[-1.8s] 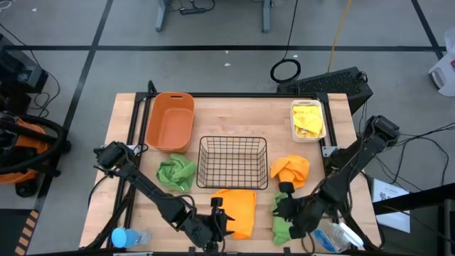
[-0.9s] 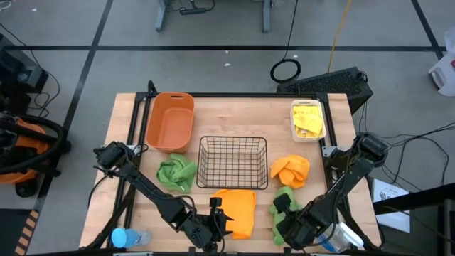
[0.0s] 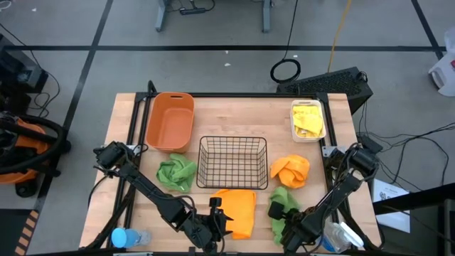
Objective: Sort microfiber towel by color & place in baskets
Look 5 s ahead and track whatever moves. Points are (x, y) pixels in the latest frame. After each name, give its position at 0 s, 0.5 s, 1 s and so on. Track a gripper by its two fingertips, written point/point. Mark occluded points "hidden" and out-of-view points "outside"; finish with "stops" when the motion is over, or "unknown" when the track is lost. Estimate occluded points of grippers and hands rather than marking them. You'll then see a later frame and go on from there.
green microfiber towel: (284, 215) (282, 220) (269, 227) (261, 217) (254, 205) (246, 192) (251, 192) (253, 193) (254, 190) stops
robot's left gripper: (233, 220)/(232, 231) (233, 220)/(232, 231) (237, 223)/(235, 234) (241, 215)/(241, 226) (237, 215)/(239, 227) (242, 220)/(243, 233) (243, 201)/(245, 212) (233, 189)/(240, 205) (240, 182)/(248, 202) (238, 179)/(247, 198) (246, 185)/(253, 206)
robot's right gripper: (291, 217)/(278, 211) (279, 219)/(278, 219) (268, 231)/(268, 230) (257, 217)/(257, 216) (247, 200)/(247, 199) (247, 194)/(247, 193) (252, 195)/(252, 194) (253, 196)/(253, 195) (252, 191)/(252, 190) (250, 187)/(250, 185) (250, 187)/(249, 186)

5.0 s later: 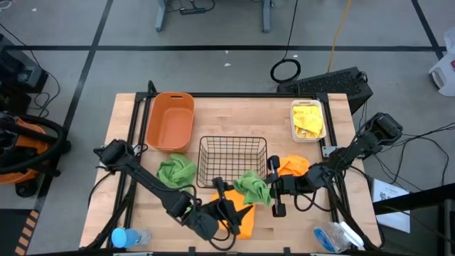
green microfiber towel: (252, 188) (254, 186) (253, 187) (235, 172) (196, 140) (190, 123) (183, 116) (170, 125) (170, 126) (171, 130) (172, 132)
robot's left gripper: (246, 185)/(253, 206) (249, 180)/(256, 200) (251, 184)/(252, 185) (241, 175)/(242, 176) (193, 138)/(193, 139) (167, 122)/(168, 122) (173, 121)/(174, 122) (166, 125)/(168, 126) (165, 122)/(171, 126) (170, 126)/(175, 130) (165, 115)/(173, 125)
robot's right gripper: (250, 187)/(249, 186) (249, 187)/(249, 186) (249, 189)/(249, 186) (251, 195)/(250, 182) (251, 191)/(253, 172) stops

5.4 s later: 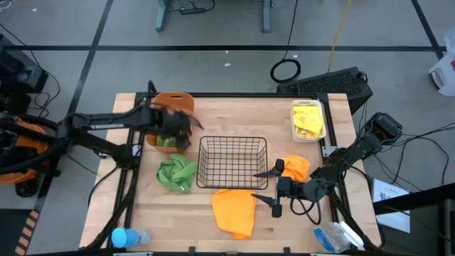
green microfiber towel: (176, 173) (176, 173) (176, 173) (176, 173) (176, 171) (178, 171) (180, 174) (185, 178) (193, 186) (200, 190) (206, 189)
robot's left gripper: (178, 127)/(186, 138) (184, 174)/(188, 188) (175, 182)/(178, 195) (178, 170)/(183, 188) (177, 171)/(180, 187) (181, 178)/(182, 182) (183, 182)/(183, 182) (185, 185)/(185, 186) (190, 196)/(190, 197) (195, 203)/(195, 204) (199, 198)/(199, 200)
robot's right gripper: (251, 194)/(253, 176) (253, 198)/(254, 181) (252, 197)/(254, 179) (251, 194)/(253, 177) (251, 194)/(253, 177) (251, 195)/(253, 177) (252, 195)/(254, 178) (251, 196)/(253, 179) (236, 203)/(237, 185) (216, 203)/(218, 183) (213, 203)/(212, 198)

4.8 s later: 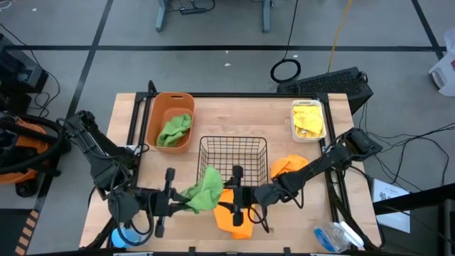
green microfiber towel: (203, 191) (209, 188) (213, 184) (216, 184) (214, 185) (217, 189) (219, 200) (219, 207) (222, 194) (221, 197) (214, 179)
robot's left gripper: (197, 204)/(197, 205) (201, 195)/(201, 197) (208, 198)/(207, 200) (214, 196)/(214, 198) (218, 195)/(218, 197) (213, 196)/(210, 219) (207, 186)/(209, 210) (222, 199)/(226, 226) (235, 189)/(240, 216) (235, 206)/(235, 208) (218, 186)/(218, 187)
robot's right gripper: (213, 202)/(213, 188) (215, 199)/(215, 196) (216, 200)/(219, 183) (215, 209)/(217, 189) (213, 193)/(213, 191) (218, 192)/(218, 192) (226, 214)/(226, 214) (225, 208)/(225, 208) (224, 201)/(224, 201) (224, 202)/(224, 202) (225, 193)/(227, 182)

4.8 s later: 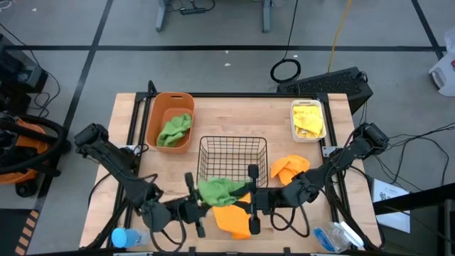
green microfiber towel: (220, 191) (207, 160) (179, 123) (171, 114) (171, 111) (173, 114) (174, 117) (175, 118) stops
robot's left gripper: (224, 195)/(225, 197) (209, 163)/(210, 164) (182, 127)/(183, 128) (172, 116)/(172, 116) (170, 112)/(170, 112) (173, 118)/(174, 118) (172, 121)/(173, 123) (172, 122)/(177, 126) (169, 128)/(176, 135) (173, 118)/(176, 121) (175, 115)/(175, 116)
robot's right gripper: (224, 201)/(224, 196) (227, 188)/(231, 172) (232, 186)/(236, 173) (233, 192)/(235, 180) (235, 191)/(237, 181) (238, 195)/(239, 185) (238, 194)/(239, 184) (239, 194)/(240, 184) (241, 193)/(242, 183) stops

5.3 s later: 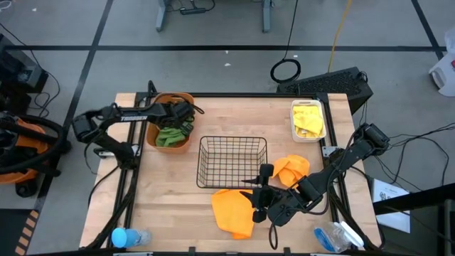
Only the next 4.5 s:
crumpled orange microfiber towel: (291, 171) (291, 171) (291, 171) (291, 171) (291, 171) (291, 171) (290, 169) (289, 168) (286, 171) (281, 179)
robot's left gripper: (178, 120)/(178, 120) (179, 115)/(180, 115) (193, 129)/(193, 129) (199, 154)/(199, 154) (204, 178)/(204, 179) (203, 190)/(203, 191) stops
robot's right gripper: (240, 190)/(242, 181) (242, 189)/(244, 180) (244, 189)/(245, 179) (259, 190)/(261, 181) (290, 175)/(293, 162) (288, 179)/(292, 162) (289, 179)/(294, 162) (289, 178)/(293, 165) (286, 178)/(286, 177) (281, 186)/(281, 186)

